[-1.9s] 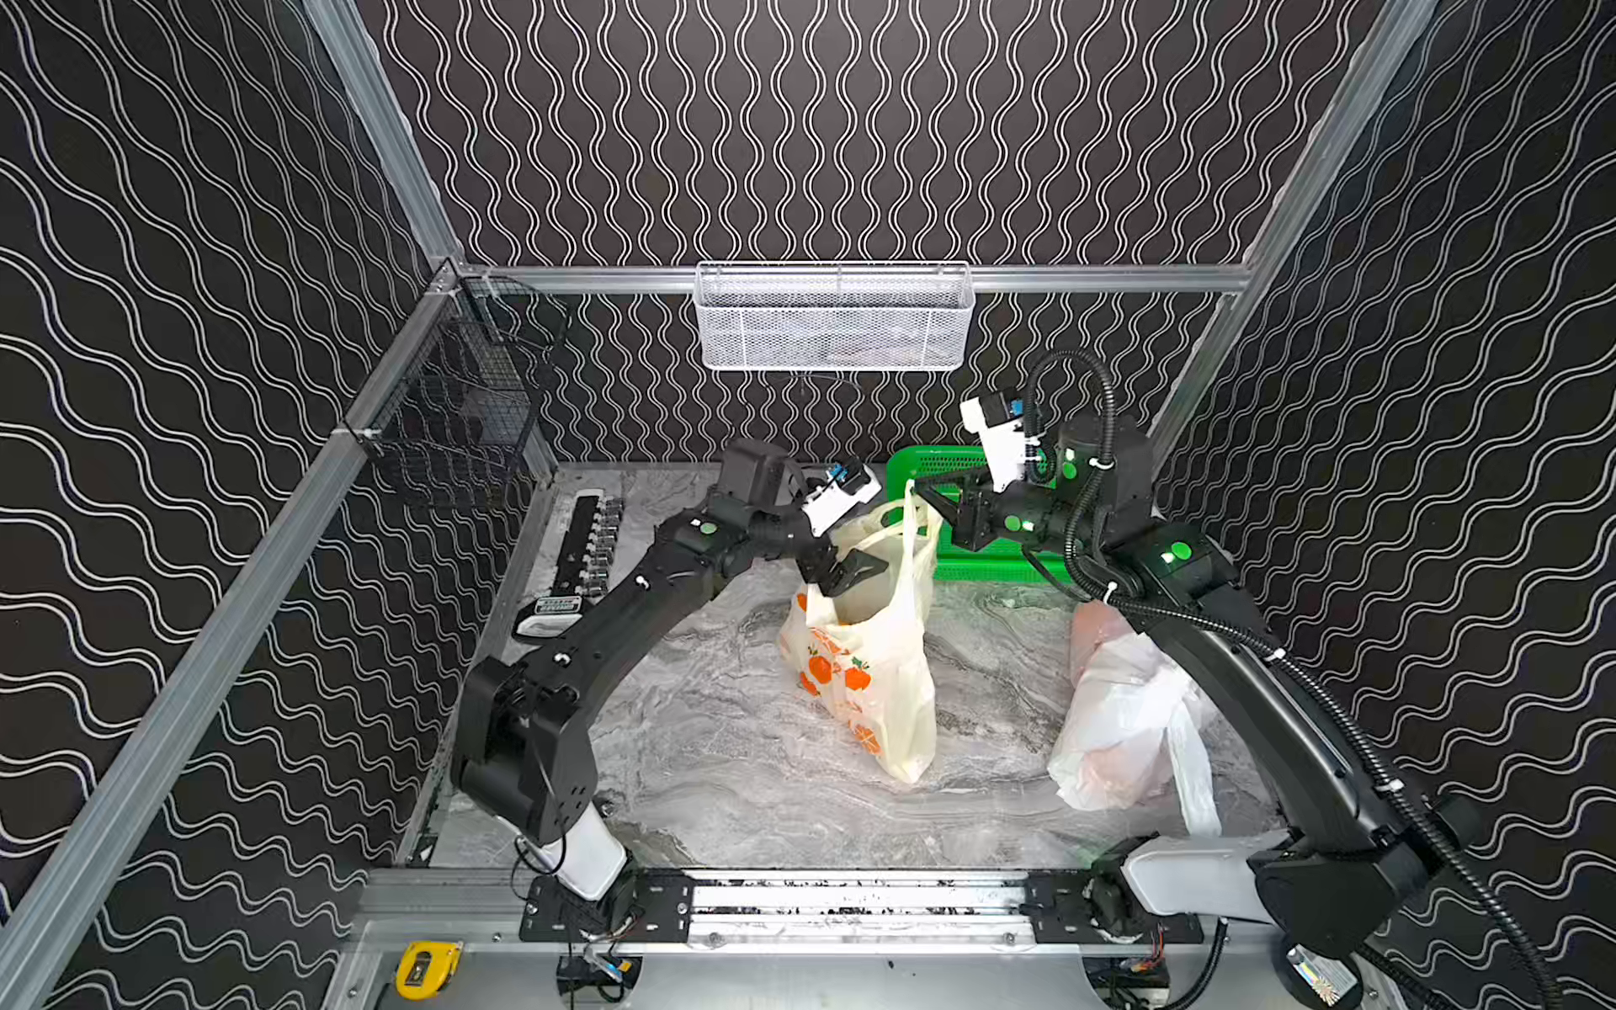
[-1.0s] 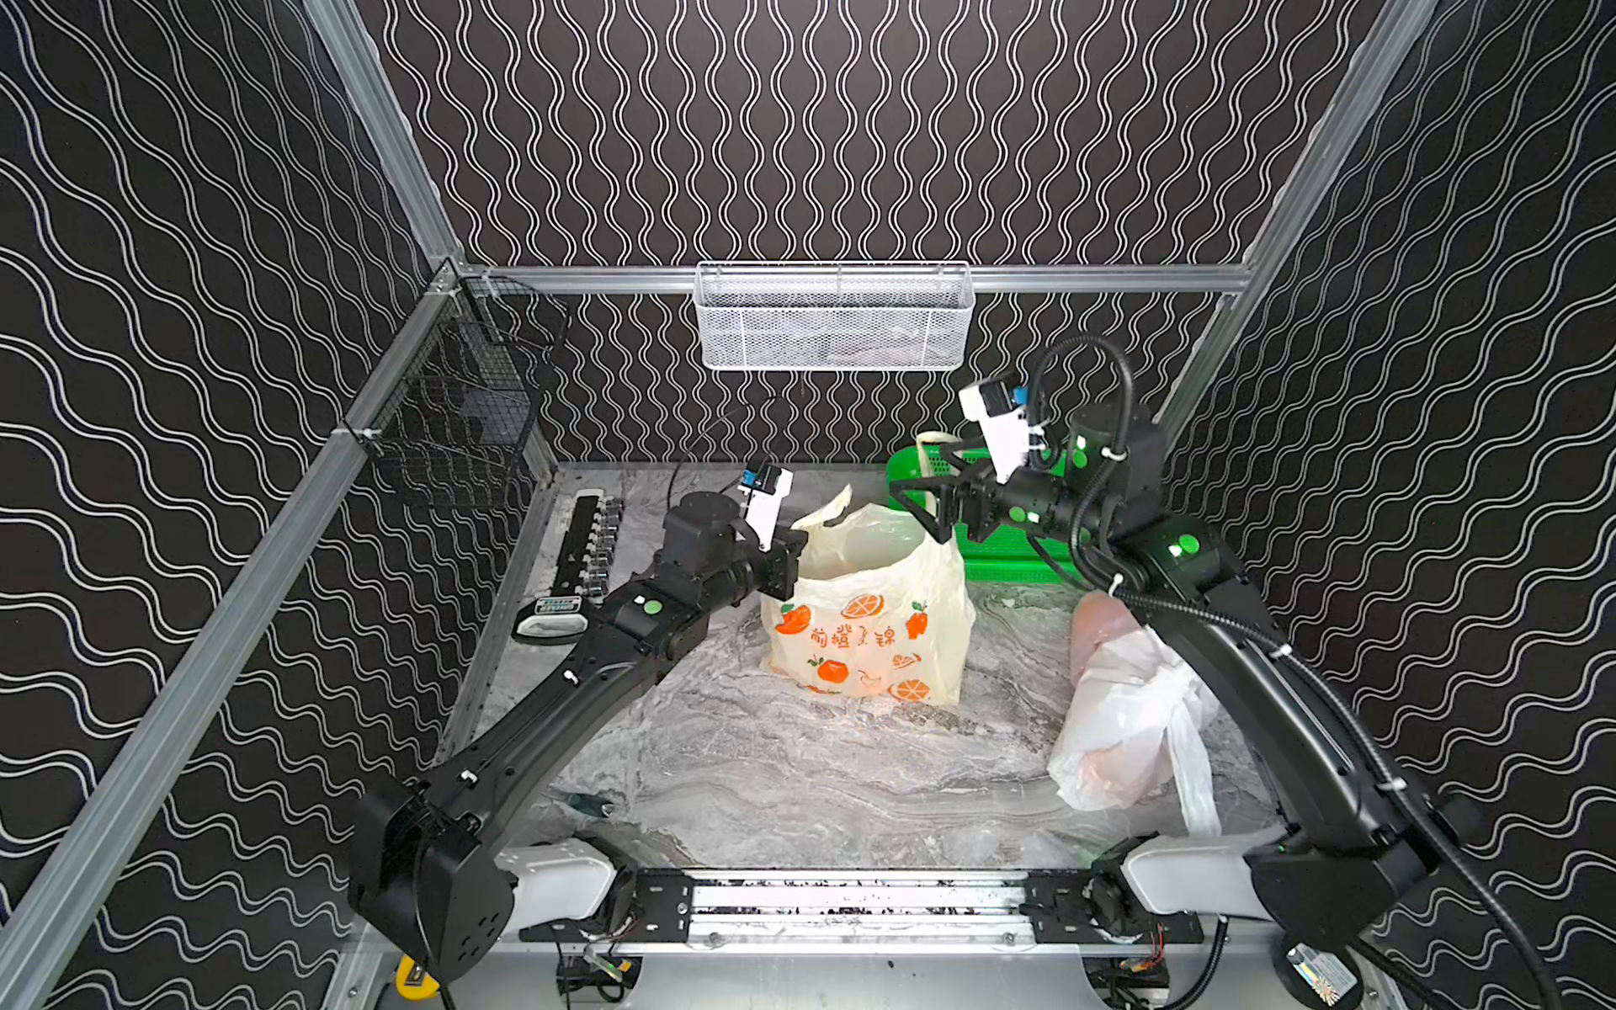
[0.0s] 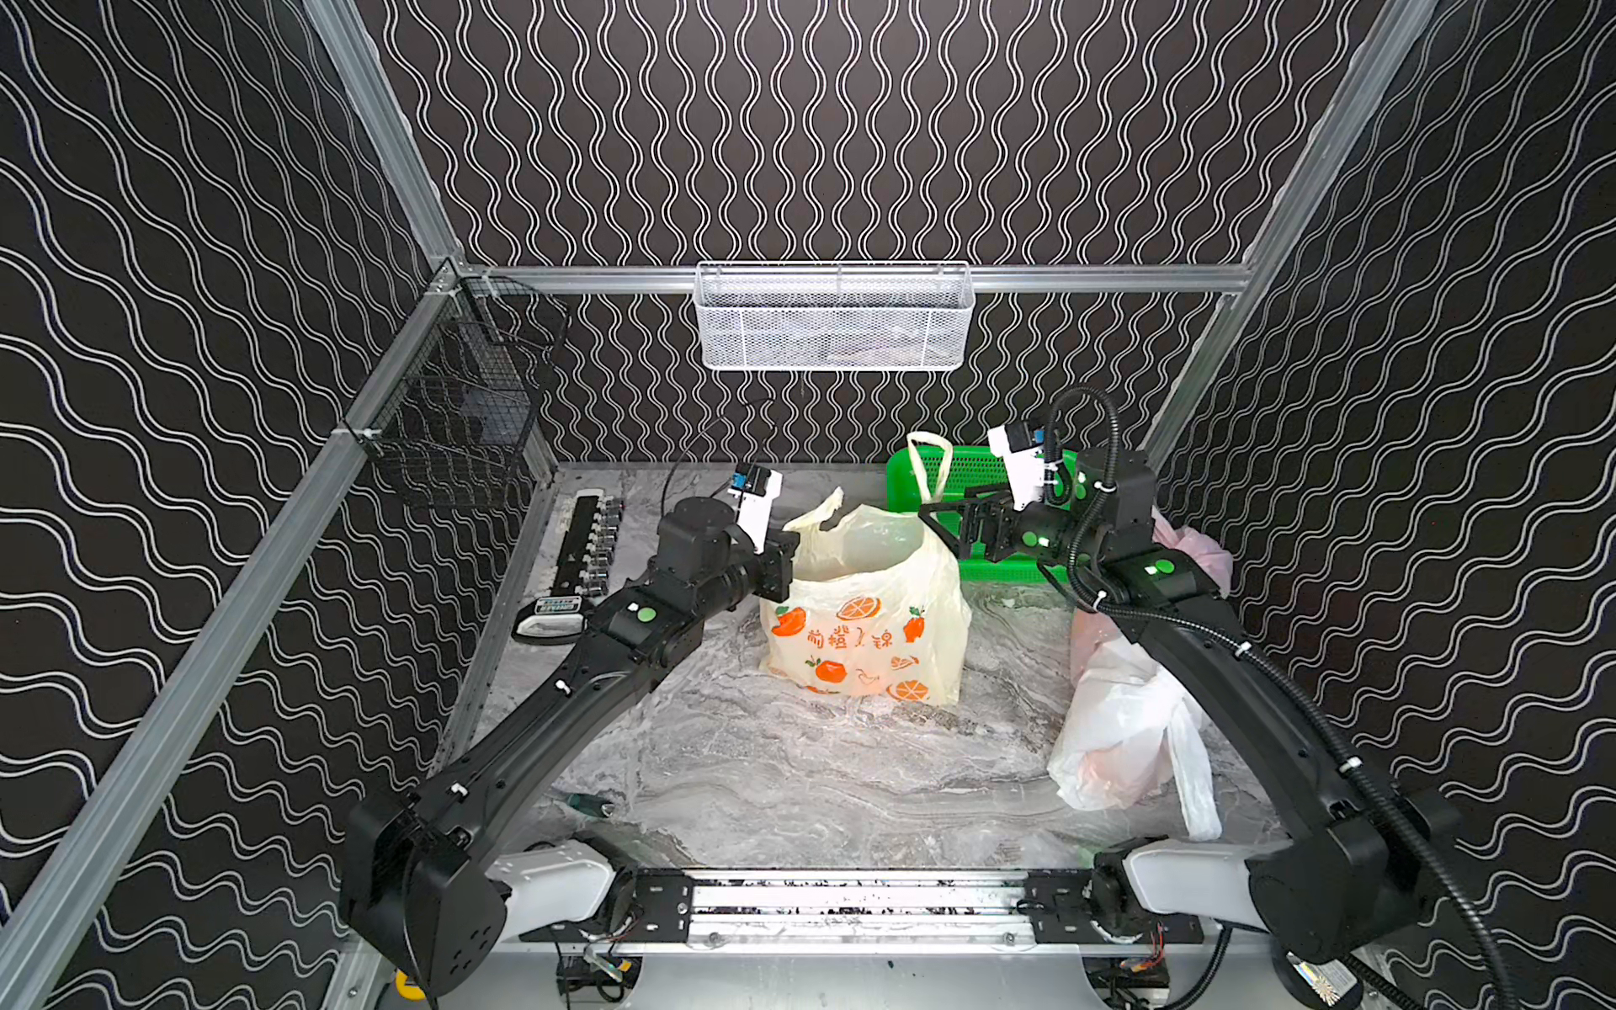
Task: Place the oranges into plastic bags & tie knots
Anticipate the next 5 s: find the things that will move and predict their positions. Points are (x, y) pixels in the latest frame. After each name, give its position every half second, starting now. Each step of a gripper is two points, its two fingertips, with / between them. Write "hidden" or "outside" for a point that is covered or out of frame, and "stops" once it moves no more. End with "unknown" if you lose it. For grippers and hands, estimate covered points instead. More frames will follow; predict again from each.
cream plastic bag with orange print: (866, 603) (866, 603) (869, 610) (872, 620) (874, 627) (874, 631) stops
robot's left gripper: (798, 535)/(798, 535) (795, 540)/(795, 540) (796, 532)/(796, 532) (806, 513)/(830, 521) (900, 587)/(925, 611) (917, 541)/(951, 566) (910, 527)/(926, 536) (915, 543)/(915, 543) (898, 590)/(898, 590) stops
robot's right gripper: (921, 510)/(964, 494) (907, 515)/(946, 497) (919, 509)/(920, 508) (926, 539)/(927, 537) (934, 559)/(935, 557) (937, 577)/(938, 575) (933, 591)/(934, 590) (933, 593)/(941, 579) (934, 530)/(971, 512) (900, 528)/(921, 525) (902, 520)/(912, 519)

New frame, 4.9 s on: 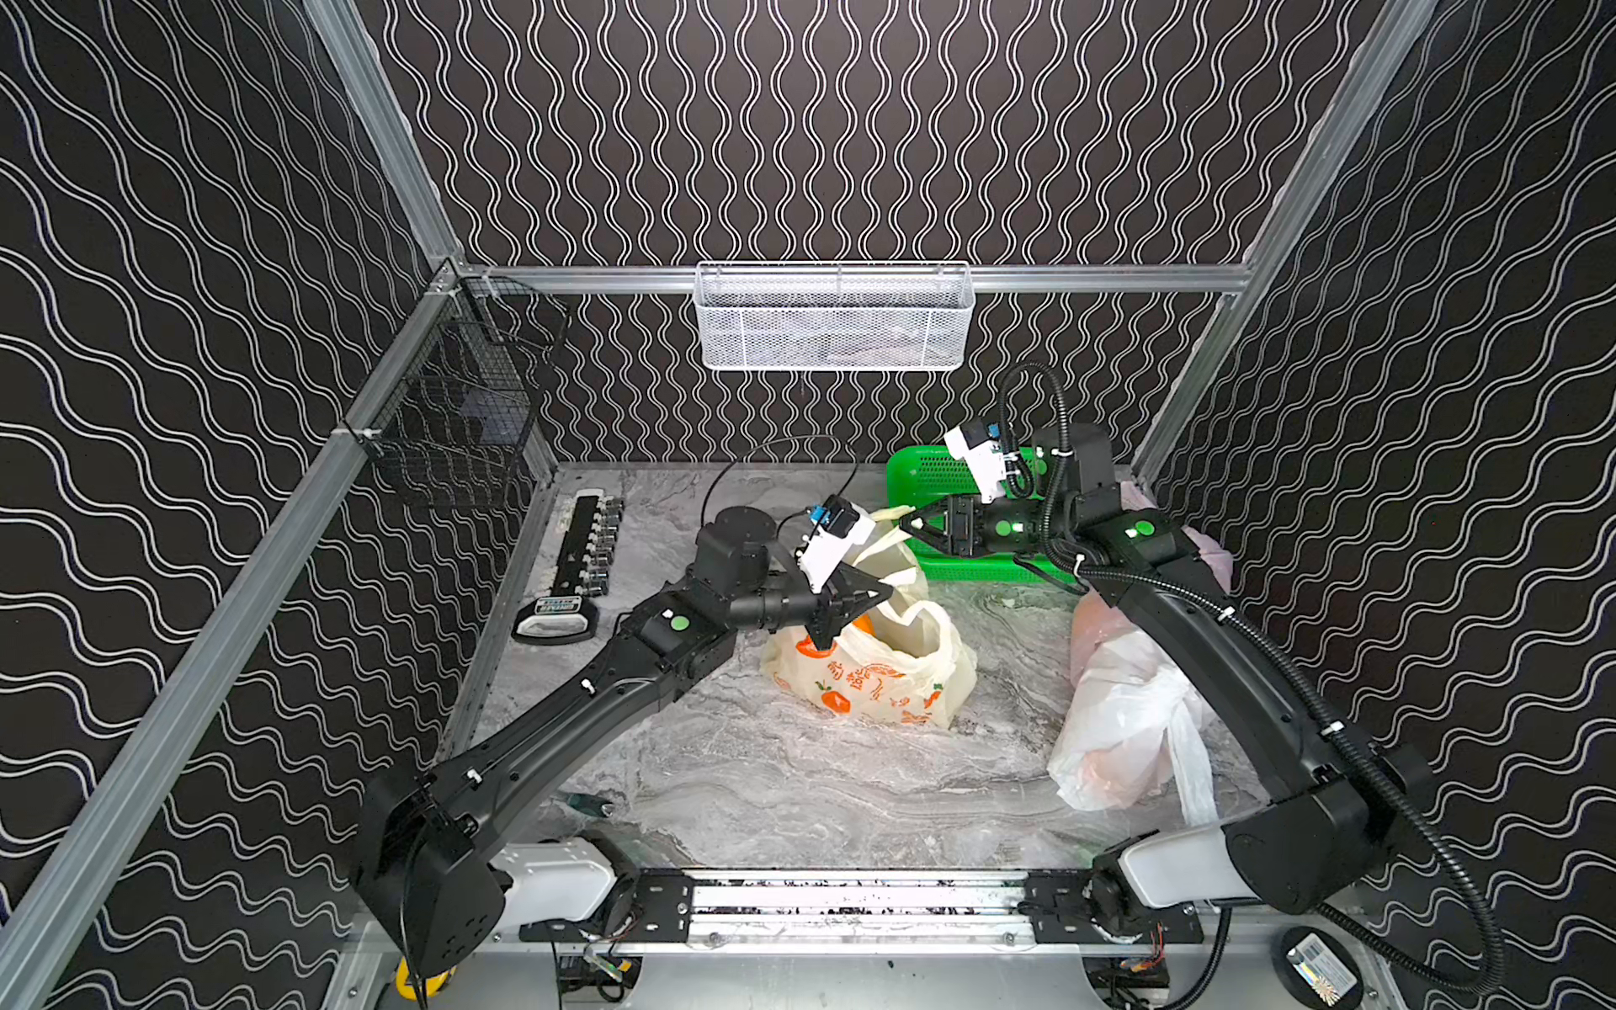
cream plastic bag with orange print: (874, 644) (874, 636) (867, 629) (866, 620) (863, 614) (861, 615) (839, 661) (828, 660) (819, 659) stops
robot's left gripper: (890, 588)/(890, 588) (863, 567)/(863, 567) (833, 562)/(833, 562) (836, 550)/(836, 550) (827, 543)/(827, 543) (882, 580)/(882, 580) (857, 618)/(857, 618) (821, 600)/(821, 600) (803, 587)/(803, 587) (794, 590)/(794, 590) (770, 572)/(785, 579)
robot's right gripper: (900, 523)/(913, 521) (876, 504)/(877, 504) (877, 508)/(878, 507) (855, 482)/(856, 481) (854, 479)/(855, 478) (832, 491)/(832, 489) (854, 525)/(855, 524) (841, 552)/(842, 551) (828, 627)/(829, 625) (817, 671)/(817, 670) (818, 674)/(819, 672)

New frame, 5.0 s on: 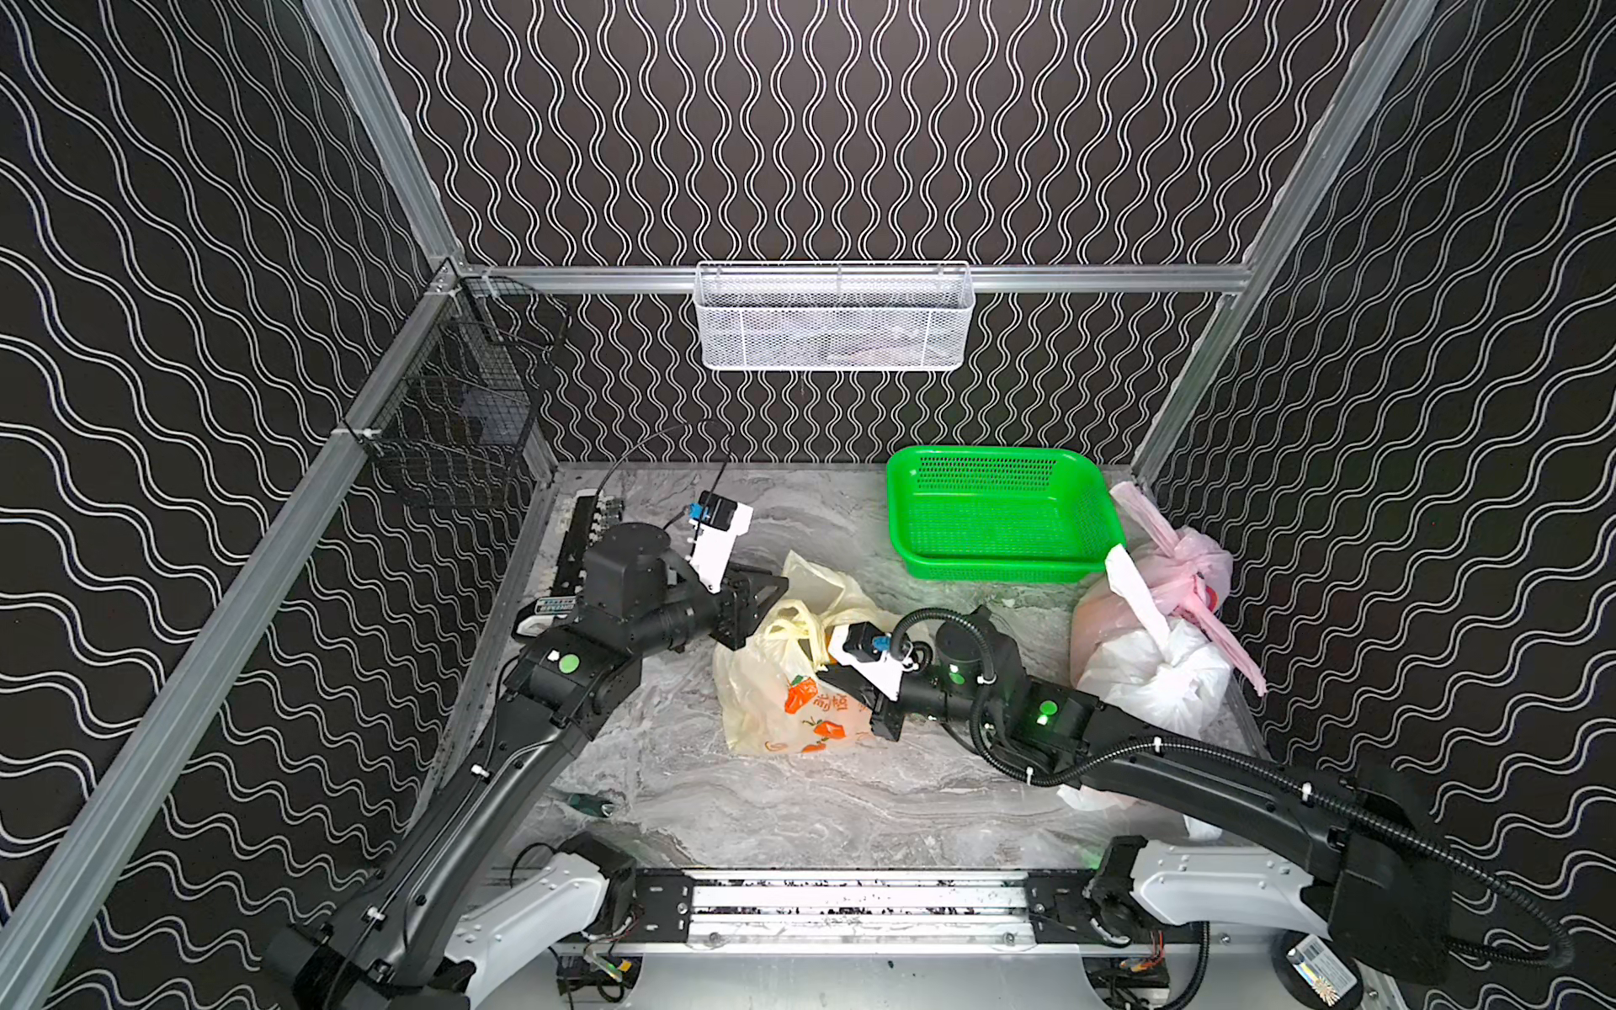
cream plastic bag with orange print: (811, 664) (811, 671) (811, 672) (811, 674) (811, 679) (812, 685) (813, 692) (820, 695) (829, 695) (841, 688) (839, 663)
robot's left gripper: (770, 572)/(785, 579) (776, 556)/(815, 587) (800, 592)/(826, 635) (812, 623)/(835, 663) (818, 649)/(825, 663) (823, 655)/(823, 657) (828, 652)/(828, 652) (842, 647)/(842, 647) (838, 624)/(838, 624) (848, 606)/(848, 606) (852, 586)/(852, 586)
robot's right gripper: (818, 674)/(819, 672) (818, 692)/(819, 690) (820, 696)/(820, 694) (819, 696)/(820, 694) (822, 693)/(823, 691) (826, 695)/(830, 678) (863, 676)/(889, 607) (862, 641)/(869, 621) (878, 635)/(878, 633) (874, 671)/(884, 640) (919, 612)/(963, 577)

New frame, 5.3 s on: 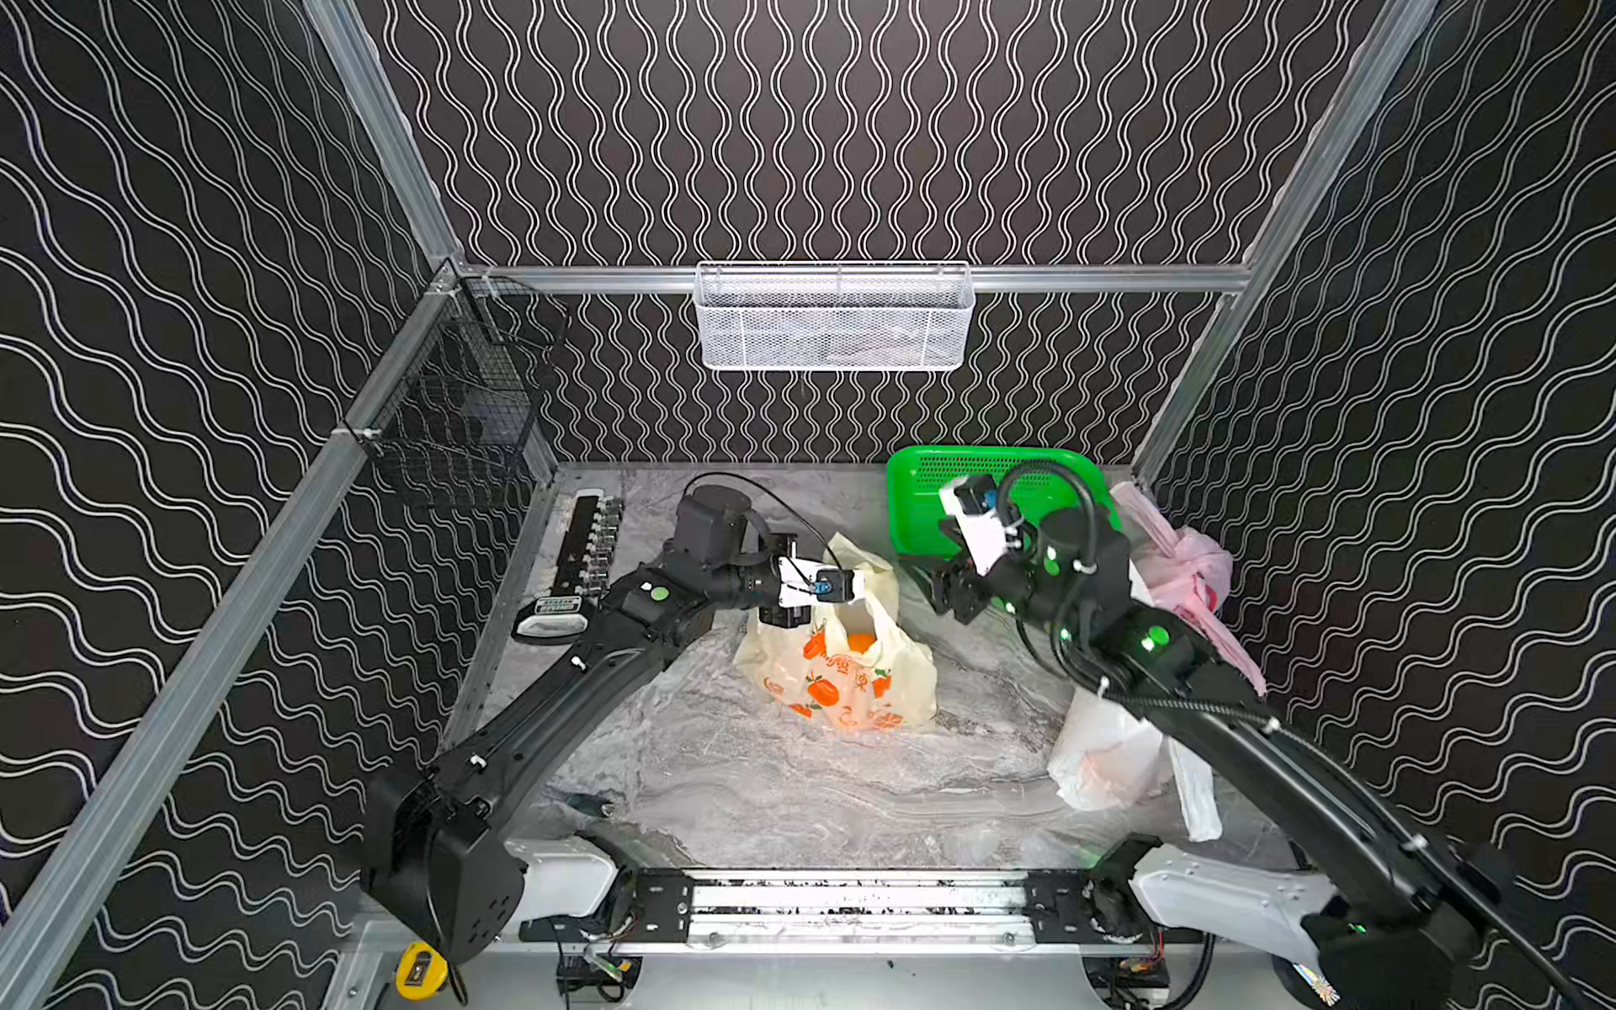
robot's right gripper: (901, 557)/(939, 527) (865, 544)/(875, 512) (858, 585)/(856, 553) (850, 603)/(846, 569) (863, 583)/(861, 544) (847, 553)/(847, 521) (844, 585)/(841, 556) (841, 602)/(837, 572) (855, 555)/(856, 521) (839, 560)/(836, 532) (841, 589)/(838, 563)

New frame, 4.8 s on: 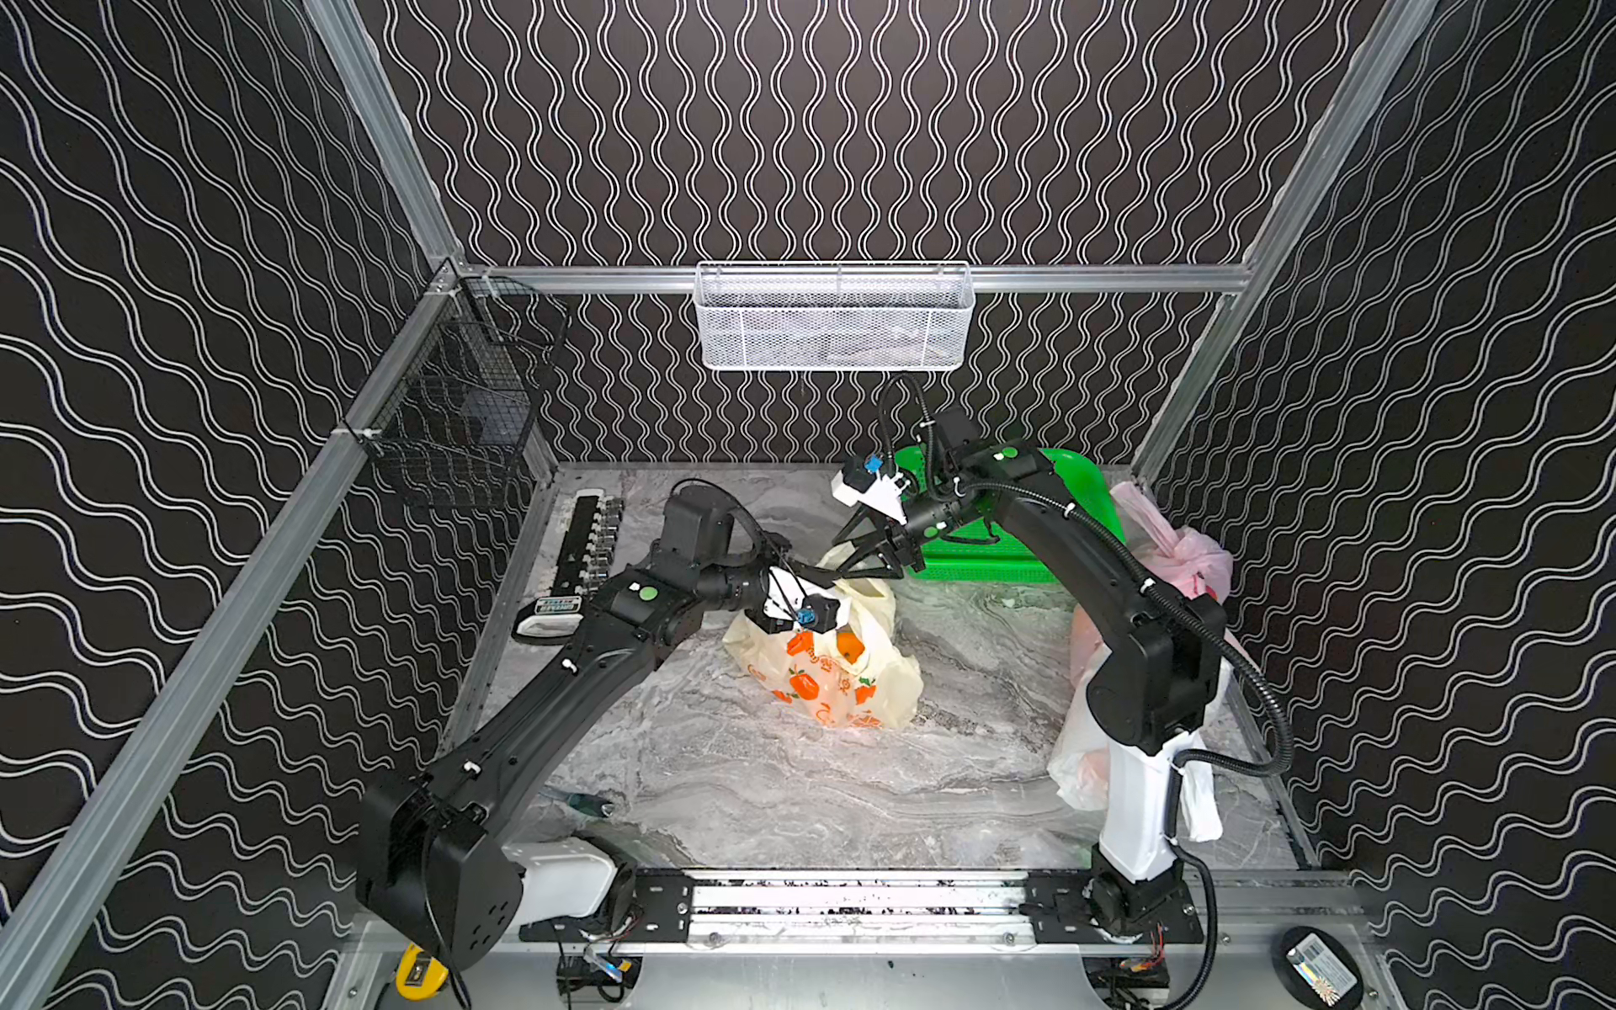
cream plastic bag with orange print: (828, 649) (828, 654) (828, 658) (832, 662) (838, 667) (841, 674) (841, 687) stops
orange: (848, 644) (845, 647) (843, 650) hidden hidden hidden hidden (828, 670) stops
robot's left gripper: (838, 576)/(838, 576) (835, 578)/(835, 578) (835, 582)/(835, 582) (833, 580)/(833, 580) (834, 579)/(834, 579) (833, 610)/(833, 610) (834, 625)/(834, 625) (832, 636)/(832, 636) (831, 640)/(831, 640) (832, 637)/(832, 637) (833, 622)/(833, 622)
robot's right gripper: (837, 575)/(834, 547) (841, 602)/(838, 575) (827, 608)/(823, 581) (831, 595)/(830, 592) (840, 583)/(840, 581) (841, 600)/(842, 598) (842, 611)/(842, 609) (841, 613)/(844, 598) (843, 610)/(848, 594) (848, 608)/(849, 602) (871, 566)/(896, 547)

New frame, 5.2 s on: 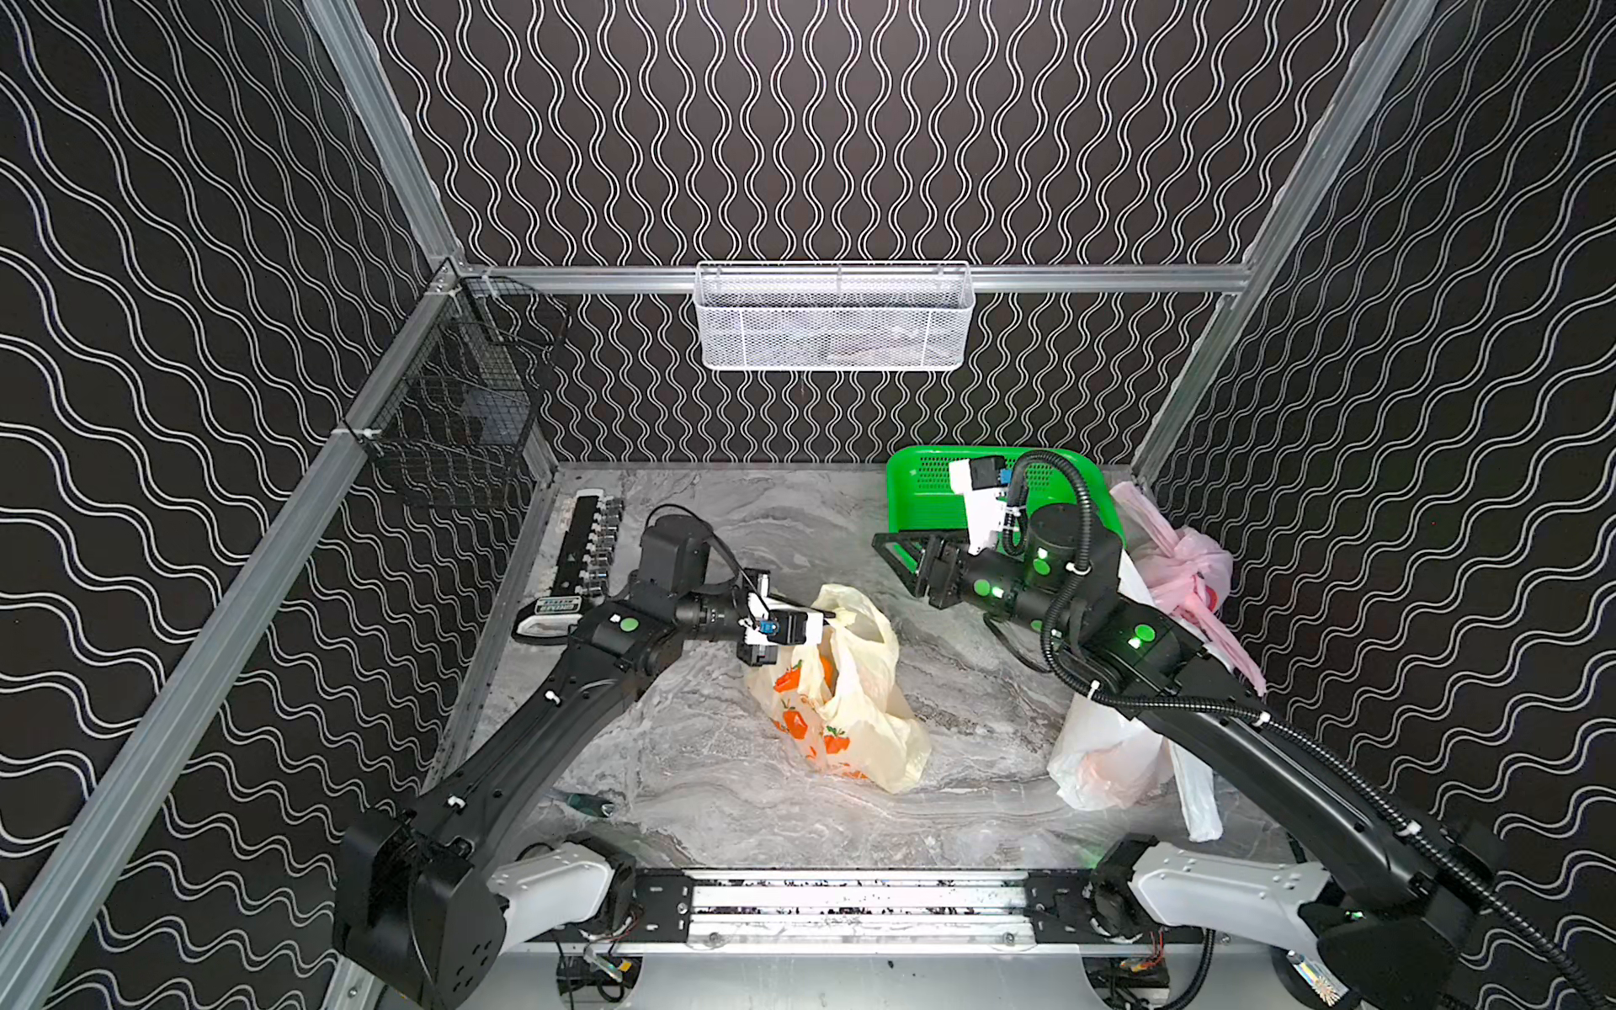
robot's left gripper: (832, 617)/(832, 617) (832, 604)/(832, 604) (833, 605)/(833, 605) (836, 609)/(836, 609) (839, 606)/(839, 606) (832, 582)/(833, 636) (767, 626)/(784, 682) (768, 622)/(790, 662) (764, 605)/(787, 641) (770, 600)/(790, 631) (782, 612)/(787, 619)
robot's right gripper: (874, 541)/(896, 538) (852, 582)/(868, 597) (841, 587)/(855, 617) (830, 582)/(835, 600) (832, 583)/(836, 595) (840, 589)/(841, 590) (842, 589)/(843, 590) (839, 592)/(840, 593) stops

